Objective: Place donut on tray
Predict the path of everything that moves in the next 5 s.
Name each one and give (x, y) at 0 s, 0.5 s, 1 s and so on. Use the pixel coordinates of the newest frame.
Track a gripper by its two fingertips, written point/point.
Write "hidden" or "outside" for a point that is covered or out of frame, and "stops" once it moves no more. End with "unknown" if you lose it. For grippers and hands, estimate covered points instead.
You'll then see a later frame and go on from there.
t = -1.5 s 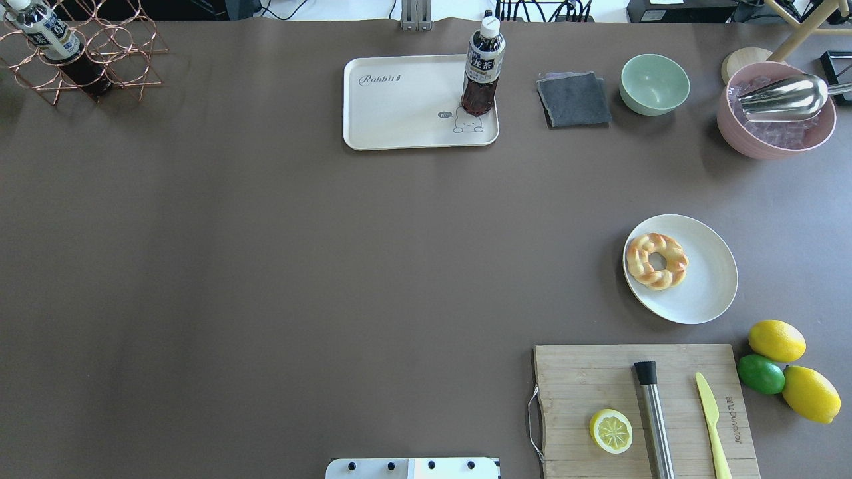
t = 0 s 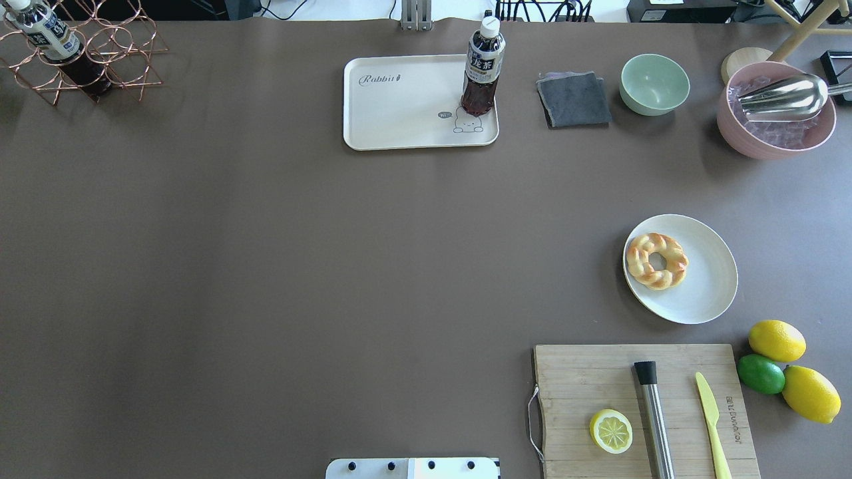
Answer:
white round plate: (680, 269) (680, 269) (680, 269) (680, 269) (680, 269) (680, 269) (680, 269) (677, 267) (630, 241) (526, 181) (377, 172)
golden twisted donut: (658, 261) (658, 261) (658, 261) (658, 261) (658, 261) (658, 261) (658, 261) (655, 259) (608, 237) (507, 176) (369, 163)
robot's right gripper: outside outside outside outside (769, 213)/(813, 210) (717, 248)/(757, 250) (718, 270)/(752, 273) (729, 272)/(734, 273) (683, 242)/(684, 243) (581, 187)/(582, 188) (438, 188)/(440, 189)

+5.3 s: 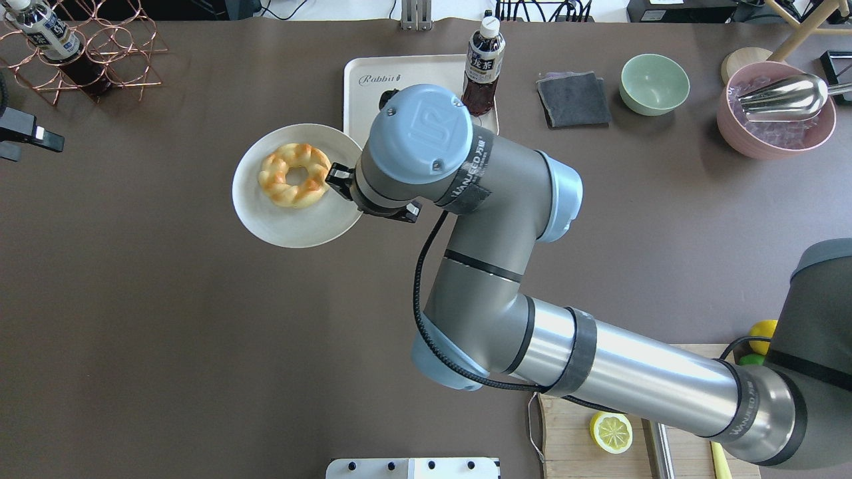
white round plate: (298, 185) (232, 202) (192, 204) (187, 198) (187, 191) (188, 184) (188, 185) (189, 183) (196, 176) (243, 146) (303, 108)
golden twisted donut: (296, 174) (229, 192) hidden hidden hidden hidden hidden hidden (197, 162) (238, 137) (293, 103)
robot's left gripper: (23, 154)/(63, 146) (73, 172)/(113, 164) (97, 181)/(138, 172) (107, 184)/(144, 176) (108, 183)/(144, 177) (131, 182)/(135, 181) (133, 182)/(134, 182) (134, 181)/(135, 181) (135, 182)/(136, 182) (178, 150)/(179, 149) (267, 128)/(268, 128)
robot's right gripper: (363, 207)/(365, 208) (296, 225)/(298, 226) (257, 231)/(258, 232) (250, 220)/(252, 221) (253, 212)/(255, 213) (254, 211)/(256, 212) (252, 212)/(254, 213) (246, 202)/(265, 212) (232, 171)/(290, 200) (338, 140)/(394, 162) (490, 104)/(544, 112)

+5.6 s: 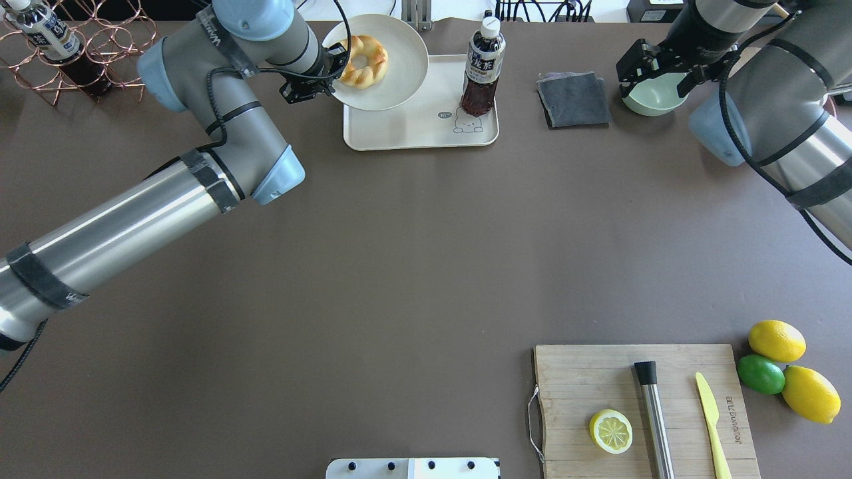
white round plate: (375, 63) (394, 77) (404, 87) stops
golden twisted donut: (359, 61) (380, 76) (391, 86) stops
robot's left gripper: (331, 88)/(332, 87) (352, 98)/(353, 97) (356, 109)/(363, 104) (282, 130)/(319, 114) (117, 119)/(159, 107) outside outside outside outside outside outside
robot's right gripper: (627, 94)/(680, 93) (712, 102)/(764, 95) (803, 117)/outside outside outside outside outside stops

